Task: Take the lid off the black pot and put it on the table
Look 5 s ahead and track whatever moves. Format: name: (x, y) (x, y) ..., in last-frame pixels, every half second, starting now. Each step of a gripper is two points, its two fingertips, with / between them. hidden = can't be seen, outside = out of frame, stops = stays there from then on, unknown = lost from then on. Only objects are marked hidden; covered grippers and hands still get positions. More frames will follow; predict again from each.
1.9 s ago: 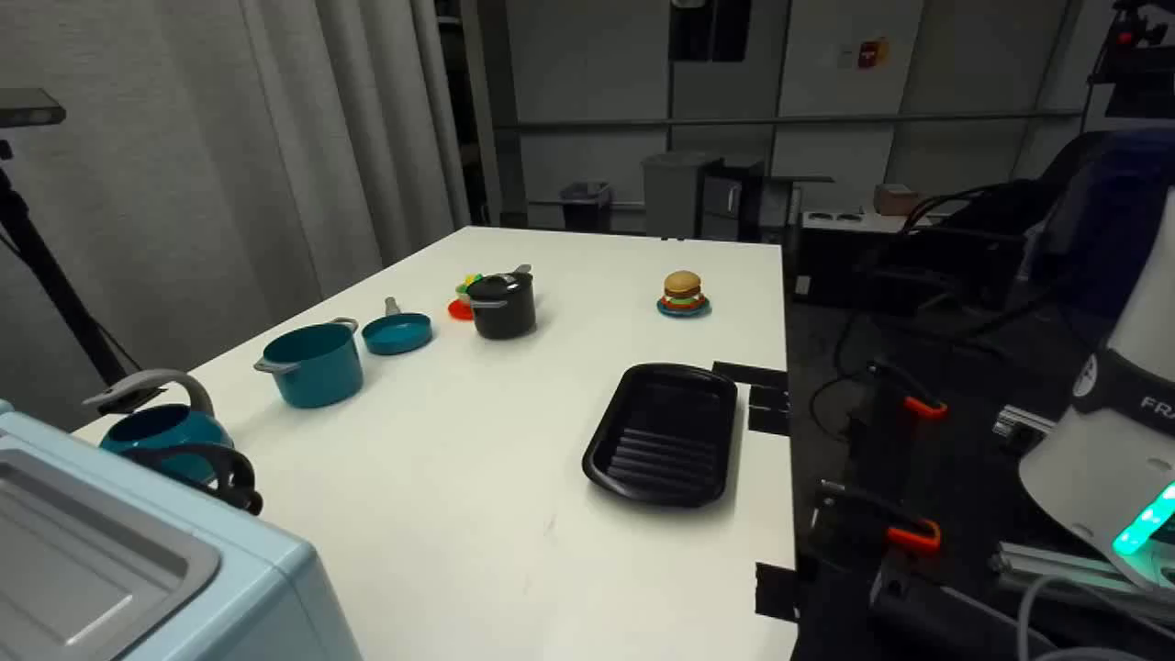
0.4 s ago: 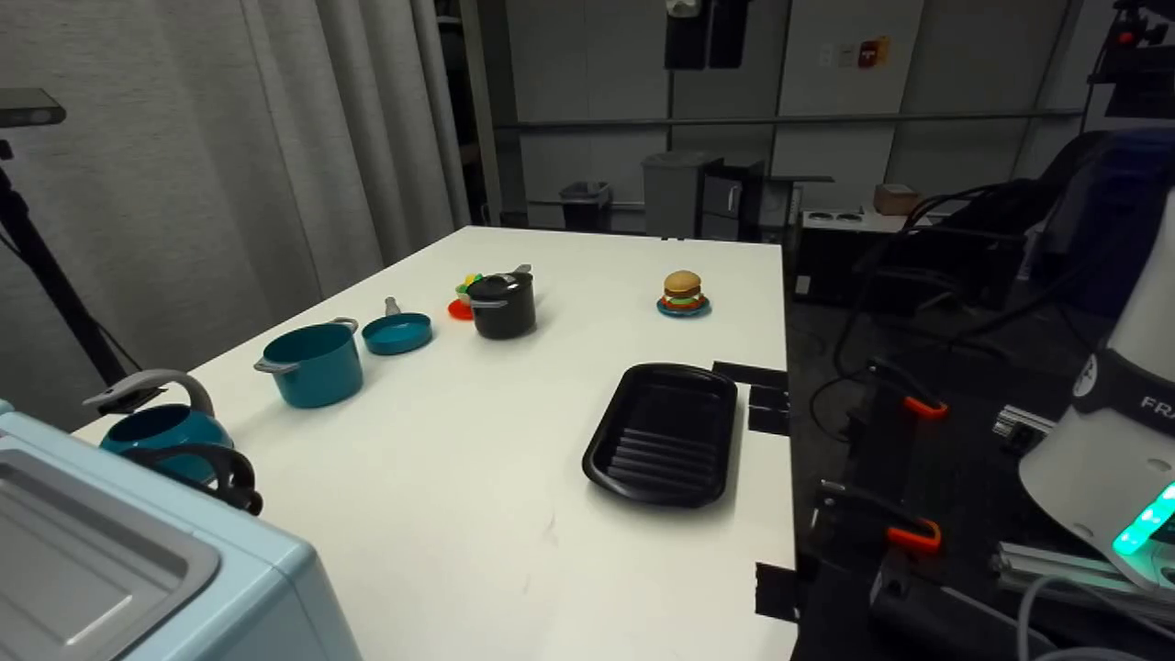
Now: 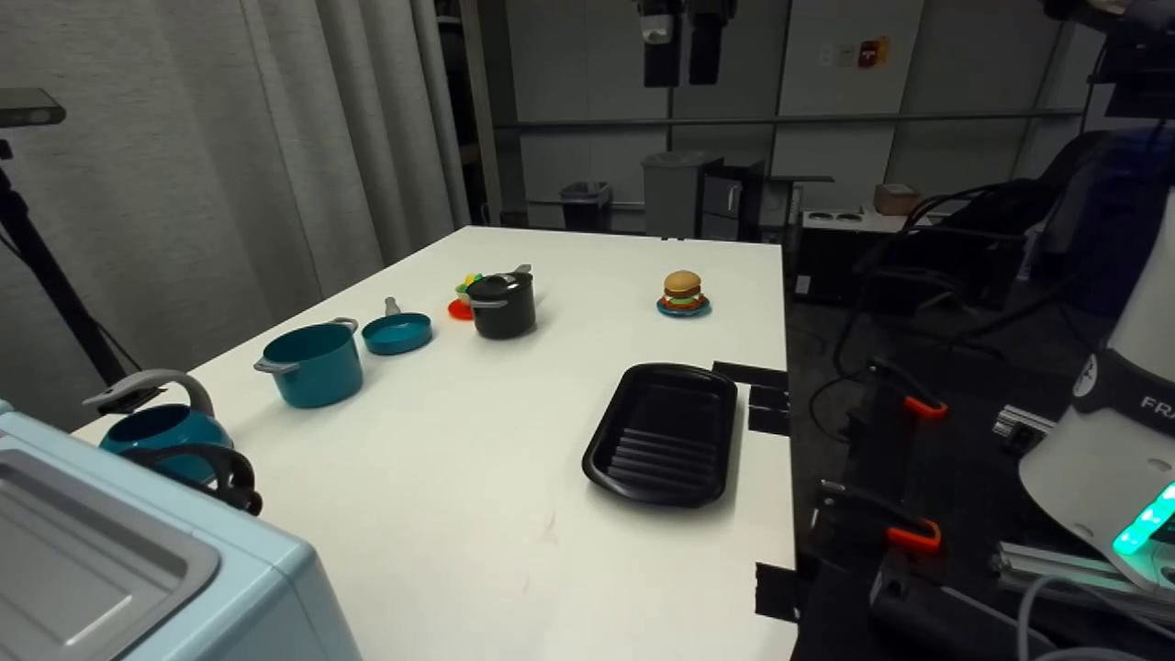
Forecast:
gripper: (701, 81)/(662, 85) (675, 74)/(640, 73) (643, 86)/(608, 85) (615, 117)/(579, 120) (615, 119)/(579, 123) (608, 134)/(570, 140) (585, 154)/(543, 162) (565, 185)/(524, 195) (539, 210)/(498, 221) (527, 233)/(487, 246) (520, 259)/(479, 273)

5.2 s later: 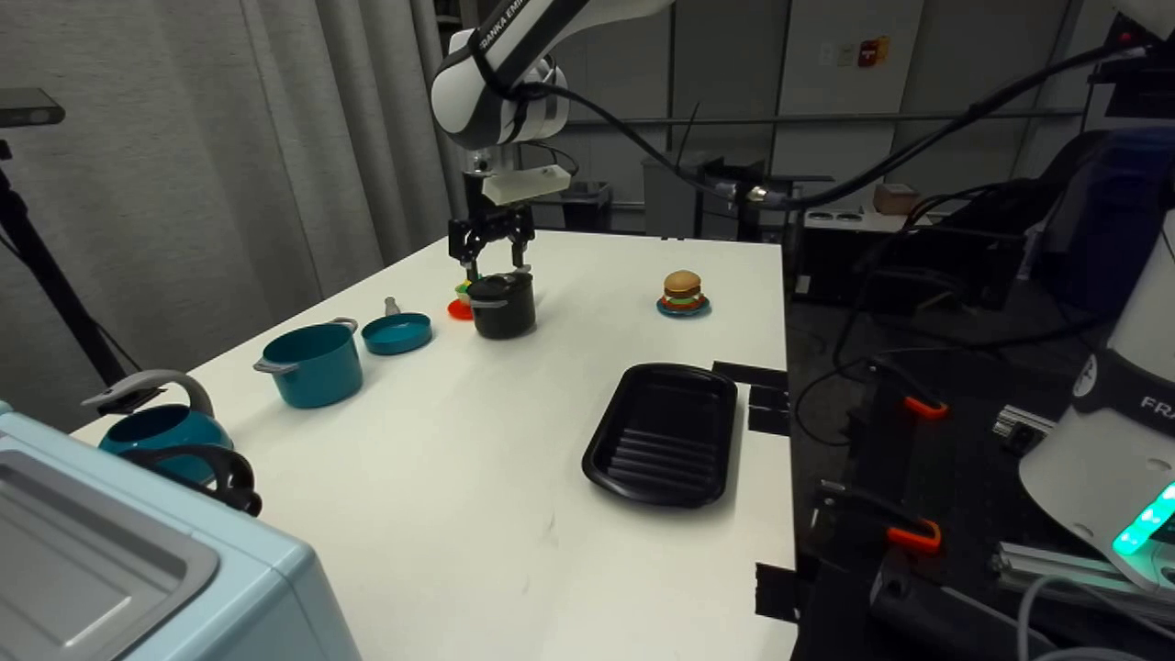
round glass pot lid: (494, 286) (494, 286) (494, 277) (493, 266) (476, 243) (485, 250) (520, 281) (556, 313) (580, 338) (589, 351) (589, 354)
gripper: (517, 265)/(477, 280) (509, 276)/(478, 287) (500, 275)/(493, 277) (495, 259)/(488, 261) (475, 232)/(469, 233) (487, 240)/(480, 242) (525, 275)/(518, 278) (558, 307)/(552, 310) (581, 330)/(575, 333) (591, 336)/(578, 343) (595, 312)/(560, 330)

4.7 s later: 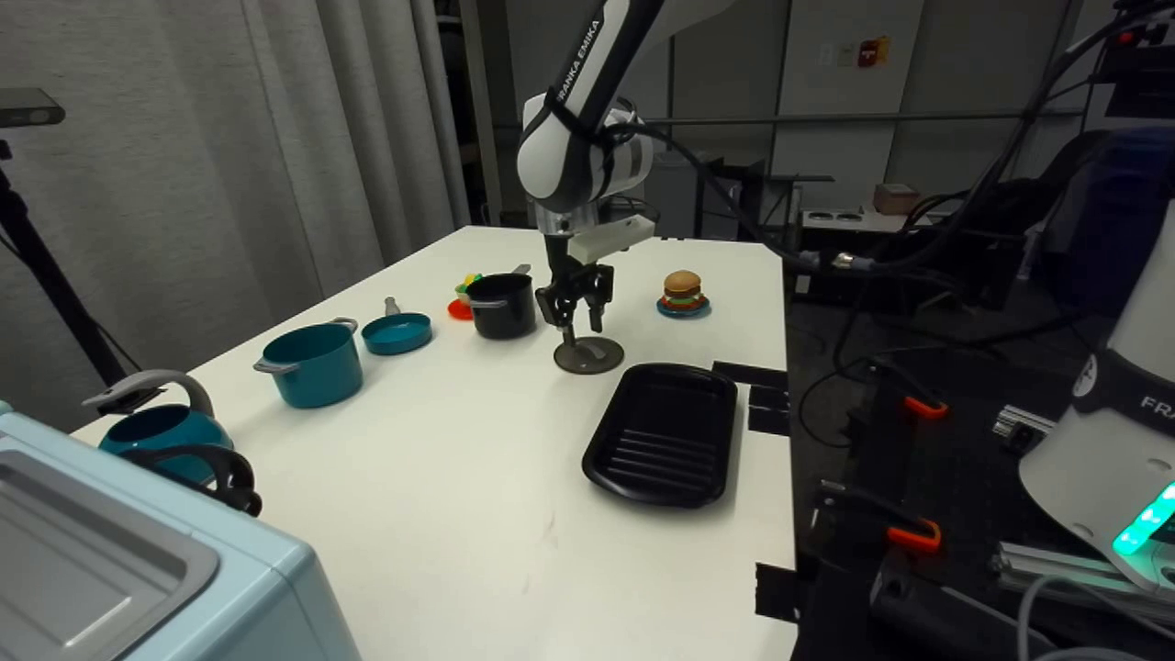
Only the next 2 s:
gripper: (595, 330)/(571, 343) (595, 293)/(554, 311) (590, 252)/(548, 267) (589, 223)/(546, 237) (591, 222)/(548, 236)

